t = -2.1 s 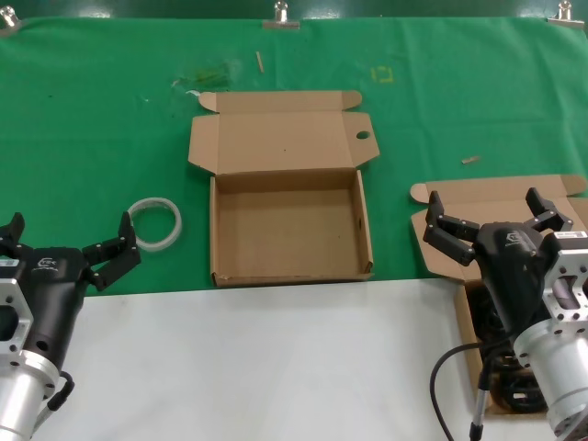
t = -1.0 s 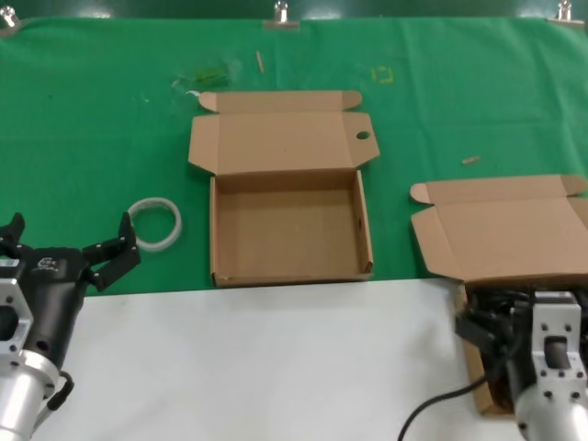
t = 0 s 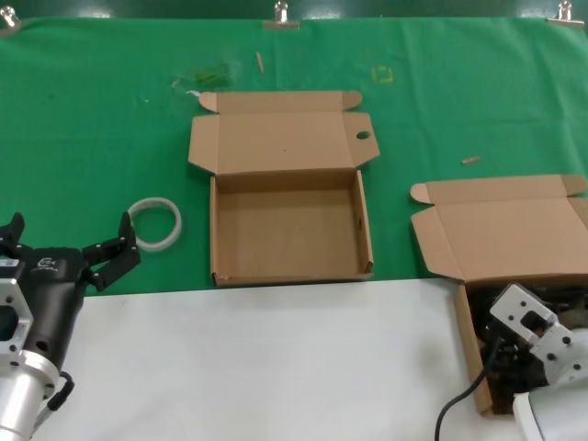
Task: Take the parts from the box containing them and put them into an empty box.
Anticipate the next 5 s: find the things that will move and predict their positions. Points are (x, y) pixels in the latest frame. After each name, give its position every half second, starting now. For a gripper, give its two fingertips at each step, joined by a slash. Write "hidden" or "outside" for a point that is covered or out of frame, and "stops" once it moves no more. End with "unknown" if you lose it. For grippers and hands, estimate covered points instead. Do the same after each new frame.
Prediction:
bundled black power cord: (538, 312) (538, 312) (538, 312) (538, 312) (543, 307) (551, 294) (541, 257) (456, 202) (370, 203) (325, 198) (316, 198)
robot's right gripper: (531, 345)/outside (532, 335)/(586, 267) (531, 337)/(582, 270) (533, 333)/(575, 276) (539, 319)/(563, 288) (553, 306)/(562, 295) (552, 264)/(559, 255) (450, 207)/(455, 196) (359, 204)/(363, 194) (329, 202)/(332, 192) (316, 202)/(320, 192)

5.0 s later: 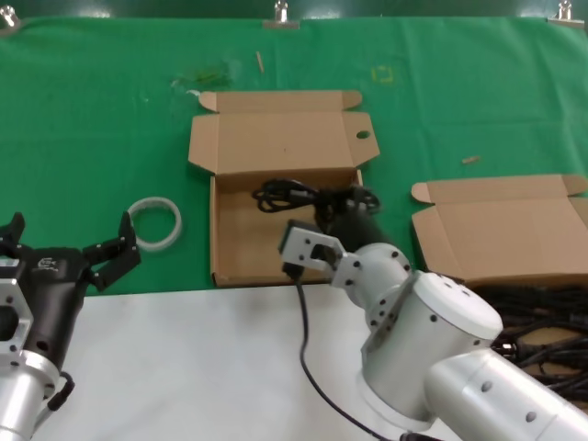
bundled black power cord: (316, 198) (288, 197) (292, 202) (277, 206) (264, 209) stops
robot's right gripper: (316, 202)/(320, 192) (284, 203)/(288, 192) (298, 209)/(303, 199) (297, 212)/(304, 196) (294, 221)/(309, 188) (290, 230)/(323, 173) (297, 213)/(361, 155) (323, 192)/(405, 150) (362, 181)/(454, 156) (408, 184)/(503, 174) (439, 193)/(533, 191)

